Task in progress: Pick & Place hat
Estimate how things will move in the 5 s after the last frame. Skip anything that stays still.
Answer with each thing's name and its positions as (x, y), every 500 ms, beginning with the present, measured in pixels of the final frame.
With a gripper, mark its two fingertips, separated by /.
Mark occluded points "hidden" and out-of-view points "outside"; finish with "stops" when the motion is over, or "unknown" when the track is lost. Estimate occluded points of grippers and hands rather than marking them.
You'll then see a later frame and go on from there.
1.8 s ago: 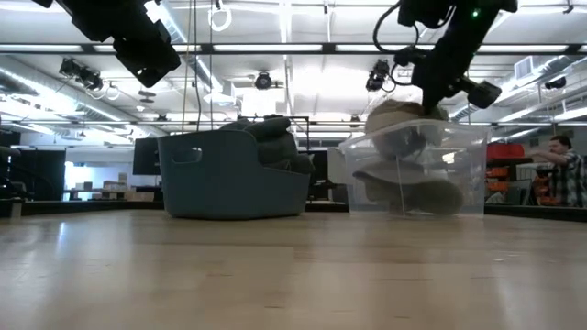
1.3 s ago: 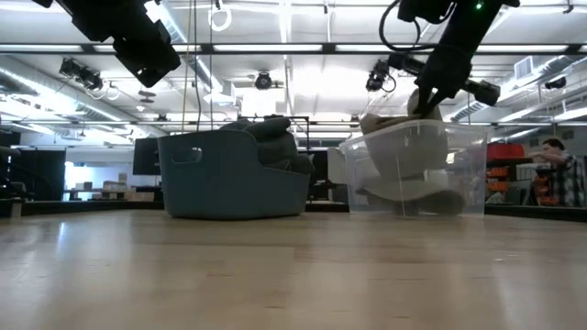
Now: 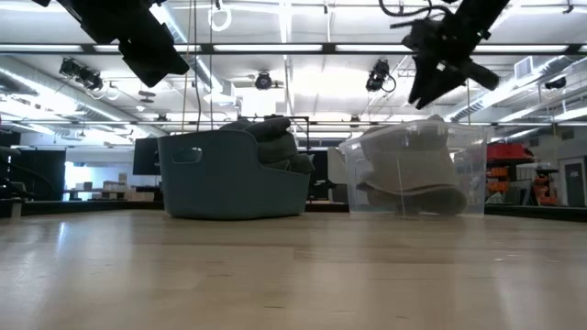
beige baseball cap: (409, 156) (409, 156) (410, 171) stops
tan baseball cap: hidden hidden hidden hidden hidden hidden (50, 105) (190, 109) (247, 108) (242, 119) (249, 123)
robot's left gripper: (186, 69)/(170, 47) (185, 70)/(170, 47) (156, 58)/(142, 33) outside outside outside outside (207, 85)/(206, 83) (238, 95)/(237, 94) (244, 91)/(243, 90) (249, 93)/(248, 93)
robot's right gripper: (417, 108)/(410, 102) (397, 123)/(397, 123) (401, 160)/(401, 160) (393, 110)/(393, 110) (393, 108)/(394, 108) (376, 91)/(372, 92) (354, 35)/(342, 45) (298, 9)/(280, 16) (268, 31)/(256, 32) (291, 94)/(279, 94) (288, 98)/(286, 98)

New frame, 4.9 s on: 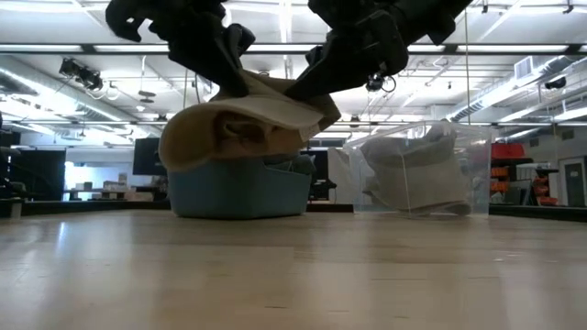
beige baseball cap: (412, 169) (412, 169) (412, 169) (412, 169) (412, 169) (414, 171) (414, 171) (414, 171) (415, 171) (427, 172) (429, 172)
tan baseball cap: (246, 120) (271, 139) (331, 112) (397, 71) (411, 104) (414, 122) (413, 117) (412, 119) (407, 125) (420, 127) (421, 124)
clear plastic bin: (420, 169) (420, 169) (420, 169) (420, 169) (420, 169) (420, 169) (420, 169) (420, 169) (420, 169) (434, 168) (434, 168)
robot's left gripper: (249, 94)/(248, 94) (257, 91)/(250, 87) (287, 43)/(283, 34) (288, 46)/(285, 38) (289, 52)/(287, 46) (282, 61)/(280, 55) (282, 61)/(279, 55) (282, 61)/(279, 56) (279, 64)/(276, 59) (277, 65)/(274, 60) (275, 67)/(272, 62)
robot's right gripper: (289, 97)/(285, 98) (298, 107)/(298, 107) (366, 66)/(366, 67) (414, 38)/(414, 38) (420, 85)/(420, 85) (411, 110)/(417, 110) (404, 63)/(412, 62) (408, 109)/(410, 105) (398, 126)/(399, 126) (430, 151)/(435, 153) (409, 95)/(415, 100)

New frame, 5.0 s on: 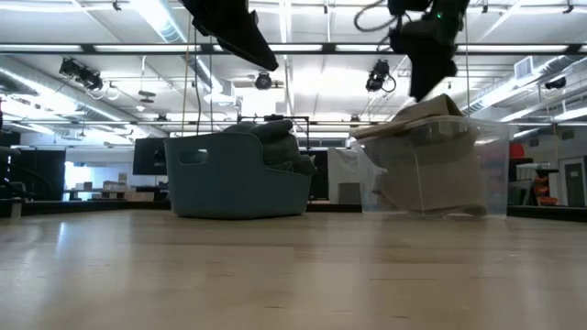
beige baseball cap: (428, 172) (433, 172) (438, 172) (440, 172) (440, 172) (440, 172) (440, 176) stops
tan baseball cap: (421, 124) (425, 124) (429, 124) (431, 125) (431, 122) (440, 112) (444, 138) (445, 155) (443, 147) stops
clear plastic bin: (434, 168) (439, 168) (444, 168) stops
robot's left gripper: (275, 67)/(272, 62) (275, 67)/(273, 62) (272, 71)/(269, 66) (270, 73)/(267, 67) (269, 73)/(267, 67) (269, 73)/(267, 67) (269, 73)/(267, 67) (269, 73)/(267, 67) (267, 69)/(266, 62) outside (177, 48)/(177, 39)
robot's right gripper: (414, 98)/(420, 103) (380, 122)/(386, 126) (392, 128)/(398, 130) (416, 112)/(425, 114) (412, 124)/(417, 125) (436, 90)/(437, 90) (458, 138)/(458, 138) (459, 168)/(460, 168) (446, 130)/(452, 131) (404, 48)/(407, 54) (424, 42)/(420, 51)

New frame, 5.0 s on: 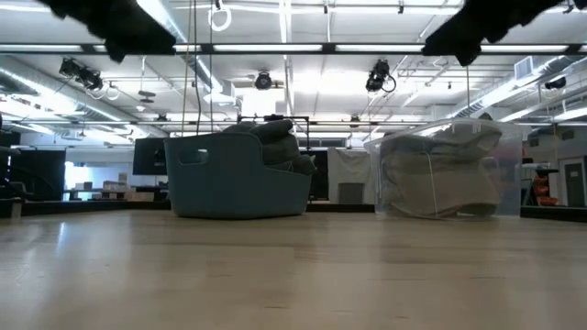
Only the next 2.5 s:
robot's left gripper: (177, 48)/(177, 39) (158, 73)/(156, 63) (150, 75)/(147, 67) (153, 82)/(151, 75) stops
robot's right gripper: (424, 42)/(420, 51) (455, 45)/(447, 54) (469, 63)/(459, 71) (483, 64)/(470, 72) stops

